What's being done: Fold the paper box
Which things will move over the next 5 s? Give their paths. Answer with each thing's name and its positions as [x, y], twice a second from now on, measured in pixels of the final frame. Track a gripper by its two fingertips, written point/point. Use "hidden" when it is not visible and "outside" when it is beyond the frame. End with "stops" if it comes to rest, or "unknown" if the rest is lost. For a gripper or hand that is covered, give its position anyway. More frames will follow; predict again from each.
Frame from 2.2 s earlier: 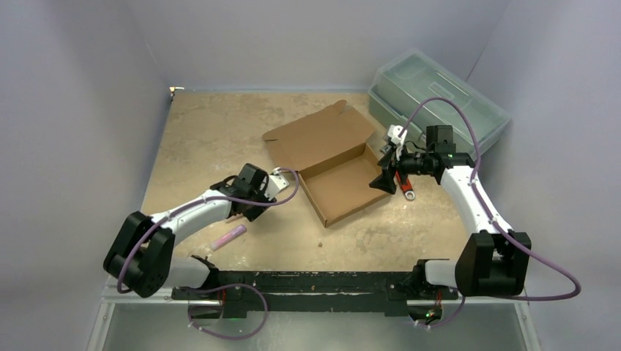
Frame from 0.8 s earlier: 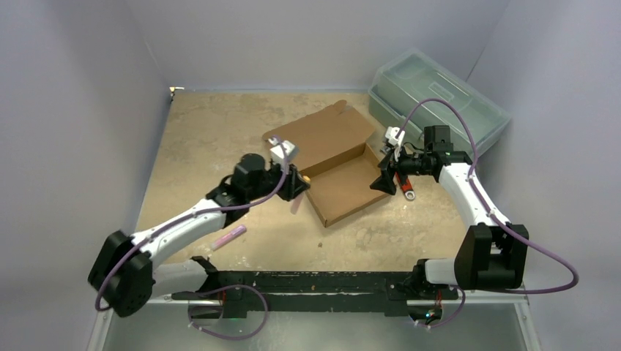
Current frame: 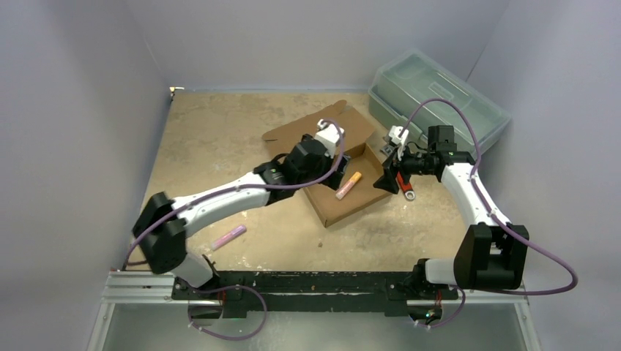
yellow highlighter: hidden hidden hidden [224, 210] [229, 205] [244, 189] [310, 200] [333, 192] [337, 188] stops
robot's left gripper: [319, 159]/[343, 173] [239, 183]/[259, 201] [224, 189]/[240, 201] [230, 195]/[242, 203] [233, 193]/[238, 196] [247, 174]/[251, 175] [312, 178]/[315, 178] [337, 167]/[344, 168] [310, 164]/[320, 171] [252, 195]/[257, 203] [243, 178]/[267, 197]

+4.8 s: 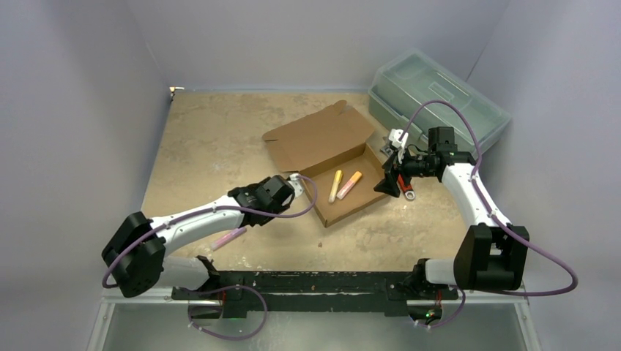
pink-purple highlighter: [228, 238] [228, 238] [228, 238] [229, 239] [236, 237] [275, 209] [336, 193] [355, 192] [355, 192] [352, 194] [348, 196]
robot's left gripper: [251, 196]/[260, 210] [213, 129]/[248, 132] [202, 113]/[236, 118] [196, 120]/[231, 125] [195, 128]/[229, 133] [212, 148]/[238, 155] [261, 184]/[278, 184] [272, 191]/[286, 183] [270, 171]/[280, 160] [283, 160]/[283, 159] [279, 153]/[279, 153]
robot's right gripper: [374, 188]/[382, 167] [338, 214]/[330, 184] [255, 230]/[245, 204] [236, 251]/[227, 230] [239, 240]/[239, 238] [286, 197]/[285, 193] [350, 182]/[351, 172] [360, 175]/[371, 149] [355, 180]/[363, 154] stops

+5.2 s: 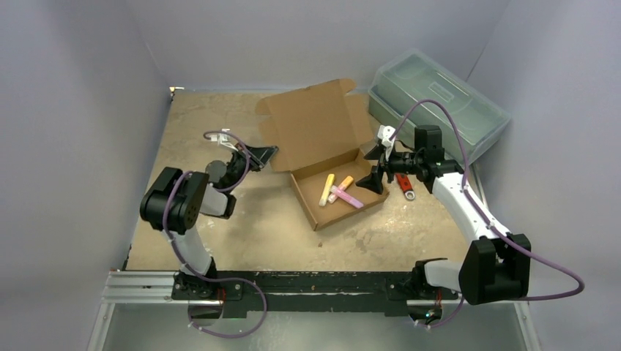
brown cardboard box: [324, 153] [330, 164] [336, 175] [339, 184] [339, 185] [341, 180] [341, 180] [341, 181] [339, 179] [335, 173] [334, 168]
yellow highlighter: [327, 190] [328, 196] [330, 202] [333, 201] [332, 199] [330, 195] [330, 195] [330, 196] [331, 193] [330, 190] [331, 187]
pink-purple highlighter: [346, 197] [348, 202] [351, 208] [353, 208] [351, 207] [345, 208] [345, 208] [344, 208] [347, 204] [347, 198] [349, 194]
robot's left gripper: [277, 147]/[277, 147] [282, 166]/[282, 166] [287, 174]/[288, 175] [292, 180]/[292, 181] [290, 181]/[290, 182] [270, 163]/[288, 178] [299, 124]/[314, 148] [322, 138]/[323, 147] [318, 141]/[318, 142] [311, 140]/[312, 141] [308, 138]/[308, 139]
robot's right gripper: [356, 182]/[364, 158] [374, 165]/[389, 143] [370, 154]/[376, 119] [354, 144]/[355, 114] [353, 135]/[353, 129] [355, 136]/[355, 134] [355, 137]/[355, 136] [355, 139]/[355, 137] [357, 148]/[361, 120] [397, 139]/[416, 126] [391, 142]/[403, 132]

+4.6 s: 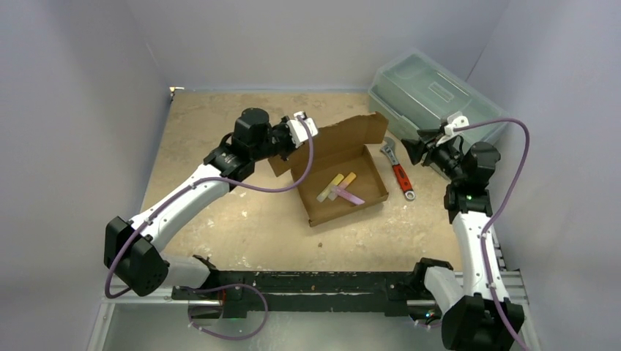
robot's right gripper: [403, 137]/[417, 130] [386, 143]/[398, 130] [375, 143]/[382, 127] [373, 142]/[374, 141] [372, 139]/[372, 139] [367, 142]/[368, 141] [366, 143]/[367, 143] [361, 152]/[362, 149] [363, 155]/[366, 150] [368, 159]/[378, 145] [371, 145]/[377, 138]

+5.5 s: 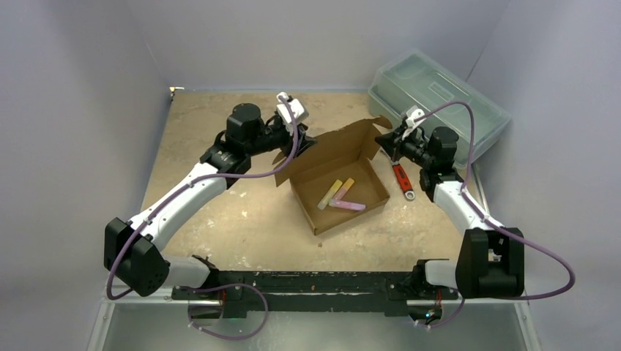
brown cardboard box: [335, 175] [336, 175] [336, 175] [336, 176] [341, 177] [342, 180] [342, 182] [343, 185] stops
orange-capped highlighter: [342, 192] [343, 194] [343, 194] [343, 195] [348, 193] [348, 196] [348, 199] stops
yellow highlighter: [330, 194] [331, 196] [331, 196] [331, 197] [337, 196] [337, 199] [337, 202] [338, 205] stops
pink-purple highlighter: [347, 205] [348, 207] [348, 207] [348, 207] [356, 206] [357, 209] [358, 213] [359, 216] stops
robot's left gripper: [309, 129]/[316, 140] [256, 140]/[277, 151] [255, 179]/[260, 178] [284, 178]/[285, 178] [295, 180]/[295, 180] [300, 178]/[301, 178] [276, 185]/[278, 185] [301, 208]/[302, 208] [311, 201]/[311, 201] [305, 206]/[306, 206] [291, 204]/[296, 205]

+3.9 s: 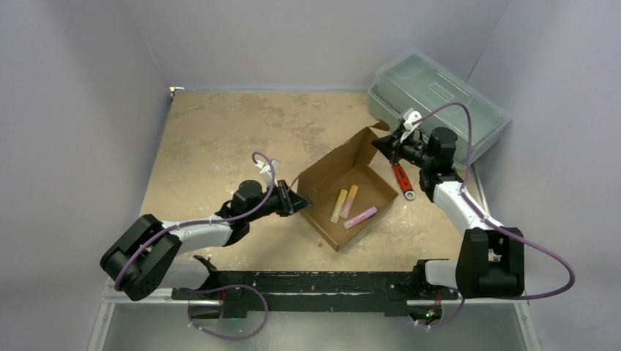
brown cardboard box: [343, 186] [343, 187] [342, 187] [342, 188] [342, 188] [342, 188] [341, 189] [339, 190] [338, 192] [335, 194] [332, 195]
orange-capped highlighter: [349, 202] [349, 202] [348, 203] [347, 204] [347, 204] [347, 204] [347, 205] [345, 207] [344, 208] [339, 207] [333, 203]
yellow highlighter: [339, 207] [338, 207] [337, 208] [337, 208] [337, 209] [337, 209] [336, 210] [335, 212] [333, 213] [329, 211] [322, 206]
pink-purple highlighter: [360, 217] [359, 218] [359, 219] [358, 220] [358, 220] [358, 221] [358, 222] [356, 223] [355, 225] [349, 222] [341, 217]
robot's left gripper: [310, 202]/[311, 202] [307, 204]/[308, 204] [292, 208]/[296, 208] [286, 152]/[301, 162] [312, 139]/[329, 155] [330, 149]/[337, 156] [330, 153]/[331, 154] [327, 154]/[327, 155] [326, 156]/[327, 157] [328, 161]/[328, 162] [330, 166]/[330, 167]
robot's right gripper: [372, 141]/[373, 141] [372, 142]/[372, 142] [372, 143]/[372, 143] [372, 144]/[372, 144] [372, 144]/[372, 144] [371, 144]/[371, 144] [370, 146]/[370, 146] [366, 150]/[367, 148] [365, 150]/[366, 150] [366, 155]/[366, 155] [375, 171]/[379, 161]

